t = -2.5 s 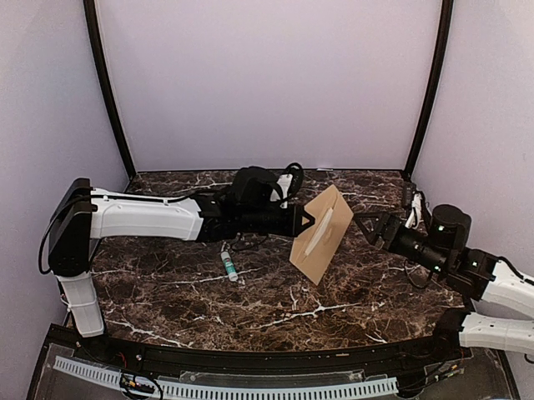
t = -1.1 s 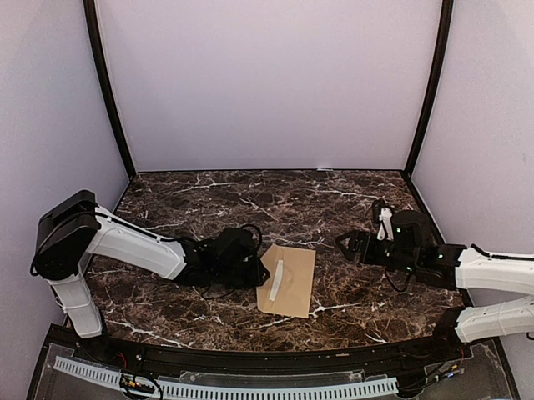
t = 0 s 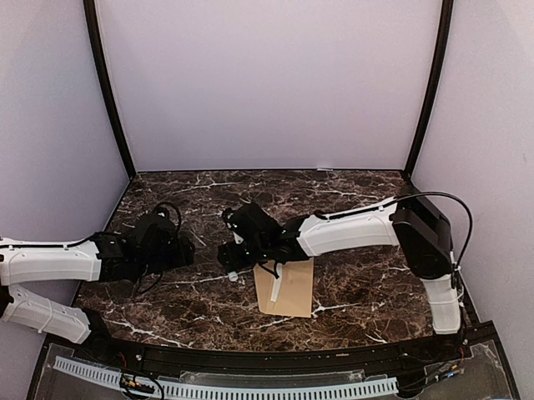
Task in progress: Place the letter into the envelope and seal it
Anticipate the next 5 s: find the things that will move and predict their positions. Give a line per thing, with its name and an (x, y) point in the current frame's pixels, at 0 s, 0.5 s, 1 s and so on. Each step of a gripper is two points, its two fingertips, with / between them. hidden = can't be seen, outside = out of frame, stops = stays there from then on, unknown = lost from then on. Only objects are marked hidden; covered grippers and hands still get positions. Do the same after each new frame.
green and white glue stick: (229, 266) hidden (232, 269) (239, 244) (245, 228) (246, 229) (247, 230) (249, 230) (253, 220) (261, 214) (269, 223)
small white glue cap: hidden hidden (228, 261) (232, 233) (236, 213) (237, 213) (239, 215) (242, 214) (247, 204) (256, 200) (264, 210)
robot's left gripper: (173, 251)/(194, 247) (176, 246)/(195, 241) (183, 244)/(199, 241) (185, 219)/(198, 216) (206, 200)/(207, 205) (238, 201)/(234, 206) (243, 199)/(241, 203) (245, 201)/(244, 205) (249, 195)/(250, 198) (252, 189)/(255, 189) (251, 163)/(259, 162)
robot's right gripper: (220, 258)/(242, 250) (222, 269)/(234, 264) (229, 271)/(234, 268) (236, 244)/(242, 241) (245, 233)/(249, 228) (242, 230)/(245, 226) (243, 229)/(246, 225) (242, 234)/(247, 224) (244, 230)/(247, 226) (256, 217)/(262, 214) (266, 237)/(272, 234)

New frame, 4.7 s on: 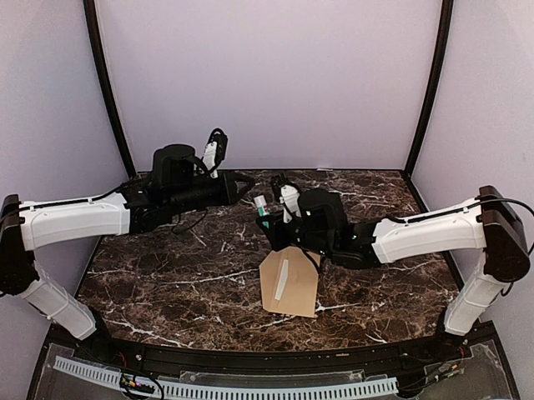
green and white glue stick: (264, 214) (272, 228) (268, 224) (268, 224) (275, 222) (282, 235) (288, 234) (295, 234) (303, 239) (307, 229) (301, 225)
small white glue cap: (259, 201) (266, 214) (260, 207) (259, 201) (259, 186) hidden hidden hidden hidden (209, 273) (209, 273)
robot's left gripper: (252, 181)/(253, 181) (248, 178)/(263, 178) (267, 194)/(271, 199) (271, 197)/(272, 199) (263, 176)/(268, 175) (236, 182)/(243, 181) (211, 249)/(218, 248) (207, 264)/(216, 264) (203, 263)/(221, 263) (227, 218)/(242, 226) (277, 196)/(280, 217)
robot's right gripper: (259, 220)/(265, 217) (265, 234)/(271, 231) (257, 229)/(261, 225) (258, 228)/(262, 224) (269, 231)/(274, 228) (274, 240)/(279, 237) (279, 238)/(284, 233) (287, 238)/(292, 233) (295, 242)/(300, 237) (297, 232)/(301, 227) (289, 226)/(293, 220)

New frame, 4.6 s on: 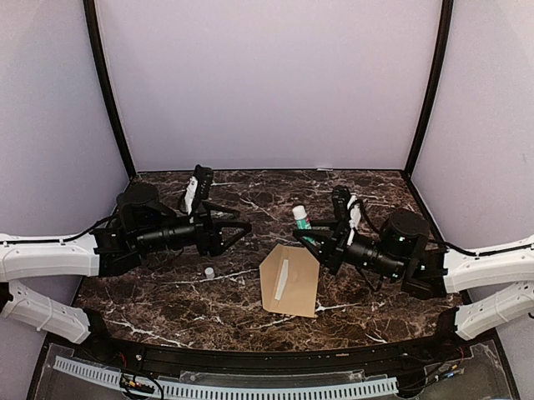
green and white glue stick: (305, 227) (300, 225) (297, 225) (298, 218) (299, 208) (301, 201) (302, 200) (302, 199) (300, 205) (298, 217) (298, 216)
robot's left gripper: (238, 212)/(249, 225) (287, 199)/(289, 219) (296, 205)/(297, 213) (296, 200)/(298, 205) (296, 183)/(298, 185) (297, 179)/(299, 181) (297, 179)/(299, 181) (300, 179)/(302, 181) (302, 183)/(304, 186) (304, 199)/(303, 204) (307, 190)/(308, 195)
robot's right gripper: (295, 232)/(299, 226) (287, 226)/(291, 220) (286, 233)/(290, 227) (283, 236)/(297, 214) (295, 225)/(304, 208) (298, 221)/(304, 210) (302, 218)/(306, 212) (300, 220)/(304, 213) (295, 225)/(299, 219) (290, 245)/(291, 237) (291, 235)/(294, 228)

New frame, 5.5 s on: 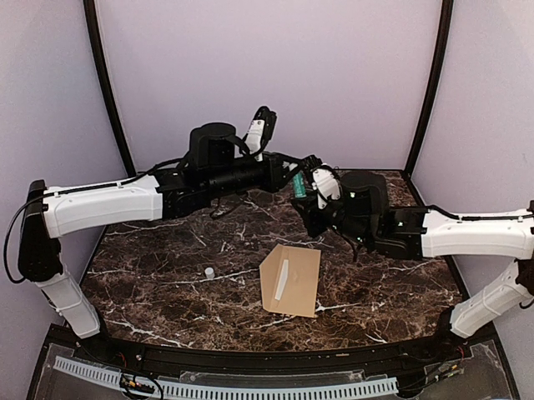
green and white glue stick: (298, 183) (298, 190) (299, 201) (300, 201) (301, 199) (301, 198) (301, 198) (302, 197) (302, 195) stops
robot's left gripper: (296, 164)/(302, 165) (296, 170)/(302, 171) (302, 183)/(305, 185) (303, 175)/(305, 178) (303, 175)/(306, 177) (302, 177)/(308, 185) (305, 192)/(303, 203) (310, 196)/(309, 200) (308, 192)/(307, 196) stops
robot's right gripper: (293, 200)/(300, 196) (278, 198)/(303, 183) (314, 213)/(325, 186) (300, 226)/(306, 213) (297, 223)/(300, 213) (296, 218)/(298, 214) (297, 222)/(297, 216) (300, 223)/(300, 212) (306, 226)/(306, 209) (300, 226)/(300, 215) (299, 221)/(299, 210)

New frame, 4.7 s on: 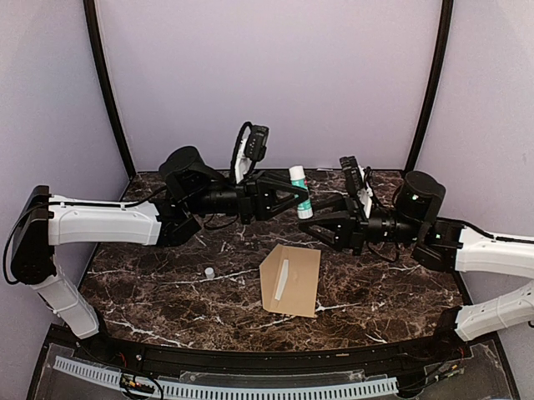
green and white glue stick: (301, 193) (301, 192) (300, 186) (294, 176) (292, 185) (292, 193) (294, 176) (293, 171) (291, 168) (291, 168) (296, 168)
robot's left gripper: (308, 190)/(307, 194) (308, 190)/(307, 194) (308, 187)/(307, 191) (296, 170)/(301, 172) (305, 176)/(307, 180) (304, 198)/(298, 205) (299, 174)/(302, 175) (294, 168)/(298, 168) stops
robot's right gripper: (300, 225)/(300, 214) (298, 219)/(298, 211) (296, 213)/(297, 208) (287, 192)/(293, 188) (292, 200)/(297, 195) (289, 231)/(286, 220) (292, 213)/(310, 189) (286, 190)/(304, 181) (284, 186)/(299, 179) (287, 185)/(297, 180) (291, 186)/(296, 184)

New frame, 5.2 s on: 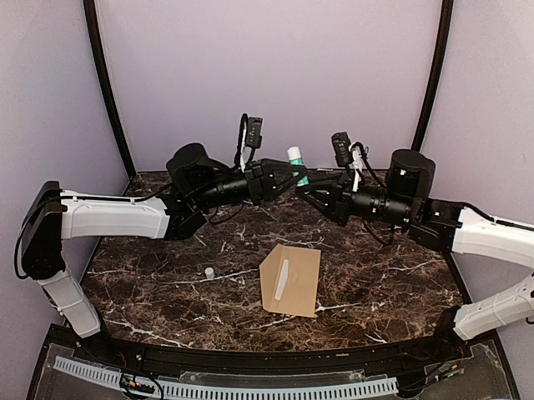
green and white glue stick: (299, 168) (298, 169) (296, 169) (293, 167) (291, 166) (291, 167) (291, 169) (290, 169) (282, 156) stops
robot's left gripper: (305, 171)/(306, 172) (309, 183)/(305, 186) (301, 168)/(302, 167) (295, 167)/(299, 166) (294, 167)/(298, 166) (298, 165)/(300, 165) (299, 170)/(295, 171) (297, 171)/(294, 172) (285, 156)/(287, 154) (284, 160)/(287, 158) (285, 162)/(288, 160)
robot's right gripper: (298, 189)/(301, 185) (307, 203)/(302, 197) (307, 191)/(319, 177) (294, 184)/(304, 179) (291, 186)/(296, 183) (293, 184)/(296, 182) (295, 190)/(291, 190) (317, 186)/(294, 186) (287, 193)/(299, 177) (280, 187)/(296, 179) (283, 182)/(290, 179)

